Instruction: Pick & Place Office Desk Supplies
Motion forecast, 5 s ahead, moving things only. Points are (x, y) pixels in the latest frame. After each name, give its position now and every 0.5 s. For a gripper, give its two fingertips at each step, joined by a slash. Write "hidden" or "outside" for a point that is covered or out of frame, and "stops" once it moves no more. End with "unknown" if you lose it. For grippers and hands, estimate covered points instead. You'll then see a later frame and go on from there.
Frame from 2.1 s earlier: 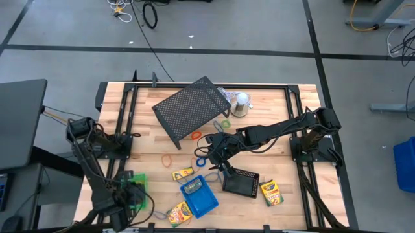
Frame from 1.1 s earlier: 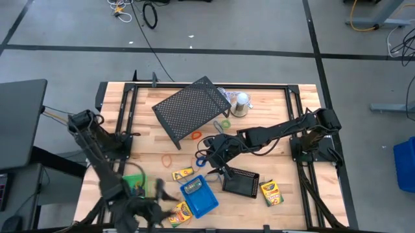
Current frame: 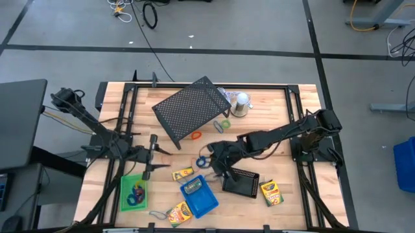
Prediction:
green elastic band: (226, 124) hidden hidden hidden hidden hidden hidden (203, 157) (203, 161) (204, 163) (198, 167)
robot's left gripper: (172, 155)/(170, 165) (172, 147)/(171, 157) (172, 145)/(172, 155) (172, 145)/(172, 155) (172, 145)/(172, 155) (172, 145)/(172, 155) (173, 150)/(171, 160) (183, 154)/(180, 164) (203, 158)/(198, 167) (208, 162)/(205, 169) (203, 169)/(202, 170)
robot's right gripper: (213, 174)/(208, 165) (218, 143)/(217, 134) (226, 132)/(226, 123) (227, 131)/(227, 123) (226, 131)/(226, 131) (223, 141)/(223, 141) (211, 156)/(211, 156) (207, 163)/(206, 163) (208, 168)/(208, 167) (207, 166)/(207, 166) (211, 173)/(206, 167)

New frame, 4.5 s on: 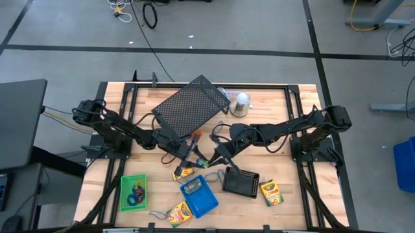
green elastic band: (204, 163) (198, 167) (184, 172) (158, 181) (138, 189) (140, 190) (141, 188) (140, 186) hidden (140, 186) (140, 186)
robot's left gripper: (208, 162)/(205, 169) (203, 169)/(202, 170) (186, 173)/(185, 173) (156, 184)/(155, 185) (138, 190)/(137, 191) (138, 188)/(138, 194) (142, 187)/(142, 196) (152, 177)/(151, 187) (161, 161)/(162, 171) (167, 156)/(168, 166) (167, 156)/(169, 166)
robot's right gripper: (207, 166)/(207, 166) (211, 173)/(206, 167) (214, 177)/(208, 168) (215, 178)/(209, 169) (214, 176)/(209, 166) (213, 169)/(209, 159) (214, 156)/(212, 147) (218, 145)/(216, 136) (222, 137)/(220, 128) (220, 136)/(218, 129) (220, 134)/(220, 133)

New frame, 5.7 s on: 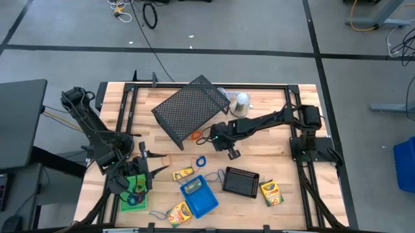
black perforated metal shelf: (190, 109) (187, 109) (184, 109) (184, 109) (184, 109) (184, 109) (183, 109) (183, 109) stops
robot's right gripper: (221, 144)/(221, 144) (220, 139)/(217, 131) (219, 135)/(217, 128) (221, 133)/(220, 133) (226, 145)/(226, 145) (221, 133)/(220, 128) (225, 132)/(222, 125) (226, 130)/(226, 129) (233, 141)/(233, 141) (227, 130)/(225, 123) (227, 128)/(225, 122)

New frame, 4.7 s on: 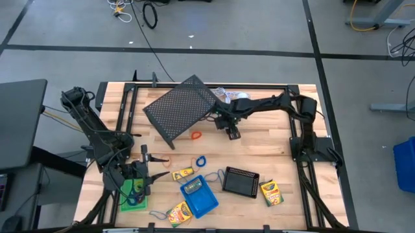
robot's right gripper: (228, 130)/(225, 122) (227, 128)/(226, 124) (231, 135)/(231, 134) (233, 146)/(233, 146) (224, 139)/(220, 132) (225, 136)/(222, 130) (227, 138)/(226, 137) (228, 143)/(228, 143) (231, 151)/(231, 151) (233, 170)/(233, 170) (239, 185)/(239, 185)

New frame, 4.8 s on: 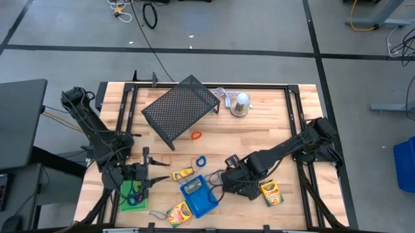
robot's right gripper: (237, 182)/(237, 182) (238, 182)/(237, 180) (240, 186)/(236, 176) (243, 184)/(238, 175) (244, 179)/(239, 171) (225, 179)/(220, 170) (223, 173)/(219, 164) (224, 174)/(220, 166) (221, 175)/(216, 168) (222, 172)/(219, 168) (220, 170)/(220, 169)

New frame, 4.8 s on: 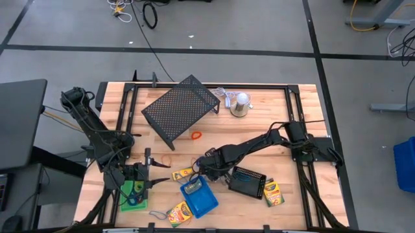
thin blue rubber band: (223, 179) hidden hidden hidden hidden (241, 179) (240, 179) (239, 179) (236, 178) stops
robot's right gripper: (219, 171)/(219, 171) (221, 169)/(221, 169) (228, 166)/(228, 166) (242, 170)/(242, 170) (241, 173)/(238, 166) (226, 181)/(222, 171) (218, 175)/(213, 167) (215, 175)/(212, 170) (215, 159)/(215, 159) (213, 169)/(212, 168) (213, 172)/(209, 165)

